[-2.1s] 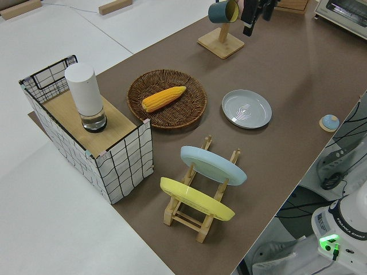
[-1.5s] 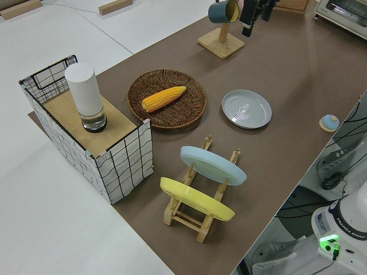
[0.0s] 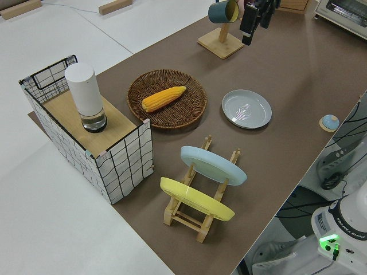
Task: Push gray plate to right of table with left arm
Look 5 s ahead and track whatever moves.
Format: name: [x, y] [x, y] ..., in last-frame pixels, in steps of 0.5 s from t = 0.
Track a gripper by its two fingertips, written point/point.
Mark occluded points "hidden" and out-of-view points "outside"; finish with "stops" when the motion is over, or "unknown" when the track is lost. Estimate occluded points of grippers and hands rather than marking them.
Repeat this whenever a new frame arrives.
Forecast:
gray plate: [247, 109] [247, 109] [247, 109] [247, 109] [247, 109] [247, 109] [247, 109] [247, 108] [247, 107] [248, 106] [255, 99]
black robot gripper: [246, 44]/[264, 27] [241, 54]/[258, 37] [236, 65]/[252, 48] [231, 85]/[247, 68] [230, 101]/[245, 84] [229, 114]/[243, 98] [228, 128]/[241, 112] [230, 127]/[240, 115] [233, 124]/[239, 117] [237, 122]/[239, 118] [246, 114]/[248, 111]

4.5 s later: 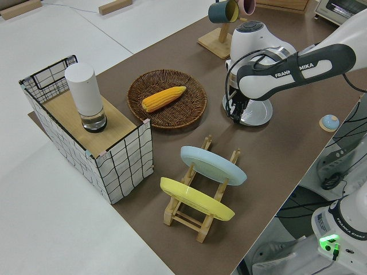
gray plate: [248, 107] [255, 99] [262, 92] [268, 89] [274, 85] [280, 80] [285, 76] [290, 72] [294, 68] [298, 65] [301, 63]
black robot gripper: [236, 122]/[239, 119] [245, 115]/[247, 111] [254, 107]/[256, 104] [261, 104]/[262, 100] [268, 99]/[270, 96] [274, 94]/[276, 91] [280, 90]/[282, 86] [285, 85]/[287, 82] [289, 82]/[291, 79] [293, 78]/[295, 76] [296, 77]/[299, 74]

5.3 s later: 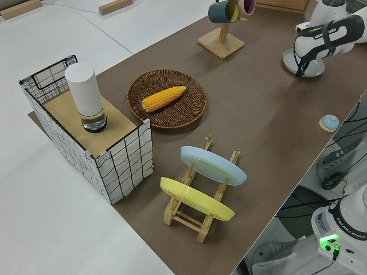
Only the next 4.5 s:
black robot gripper: [298, 76]/[300, 73] [297, 76]/[302, 70] [295, 77]/[303, 68] [291, 77]/[302, 65] [277, 73]/[289, 61] [263, 71]/[278, 59] [251, 70]/[267, 58] [243, 67]/[261, 54] [251, 53]/[269, 39] [254, 42]/[273, 27]

